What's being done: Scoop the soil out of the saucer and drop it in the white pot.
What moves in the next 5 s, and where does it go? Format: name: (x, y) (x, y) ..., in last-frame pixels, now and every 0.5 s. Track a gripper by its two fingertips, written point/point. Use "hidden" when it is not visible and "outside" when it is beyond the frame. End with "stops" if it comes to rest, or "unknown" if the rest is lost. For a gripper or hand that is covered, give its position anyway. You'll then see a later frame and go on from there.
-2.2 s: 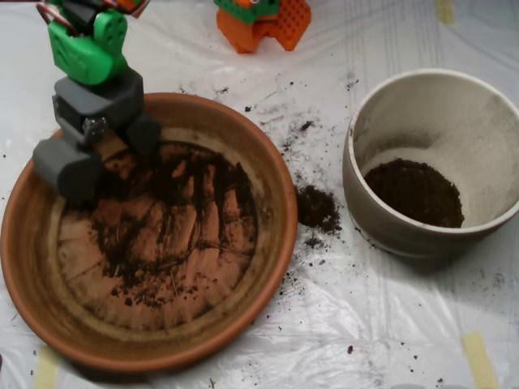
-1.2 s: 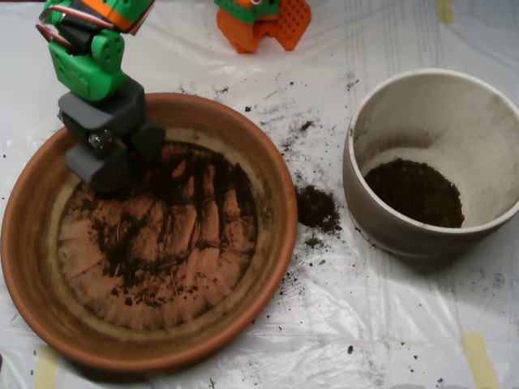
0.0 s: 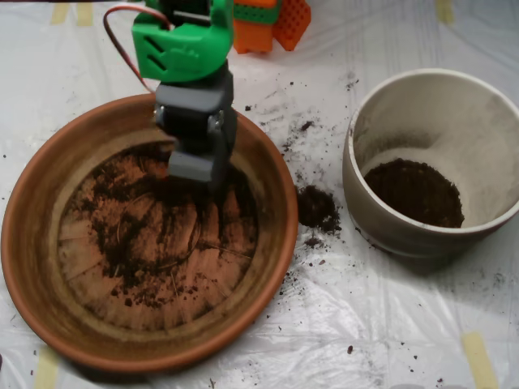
gripper: (203, 178)/(203, 178) (283, 128)/(283, 128) (427, 126)/(438, 128) (409, 131)/(463, 148) (234, 109)/(223, 122) (177, 126)/(146, 155) (176, 151)/(156, 177) (208, 183)/(214, 233) (203, 193)/(227, 224) (184, 180)/(213, 204) (175, 168)/(178, 170)

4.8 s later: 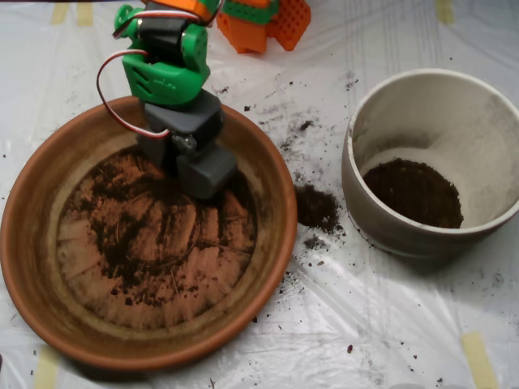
gripper: (179, 174)/(194, 185) (172, 167)/(172, 167) (196, 173)/(196, 173) (291, 136)/(291, 136) (416, 136)/(451, 145) (402, 105)/(464, 114) (334, 49)/(369, 19) (301, 75)/(323, 48) (304, 133)/(307, 134) (329, 132)/(329, 132) (318, 136)/(318, 136)

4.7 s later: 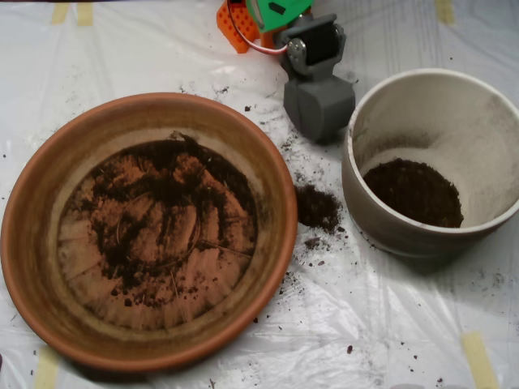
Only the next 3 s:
gripper: (329, 132)/(329, 132) (319, 137)/(319, 137) stops

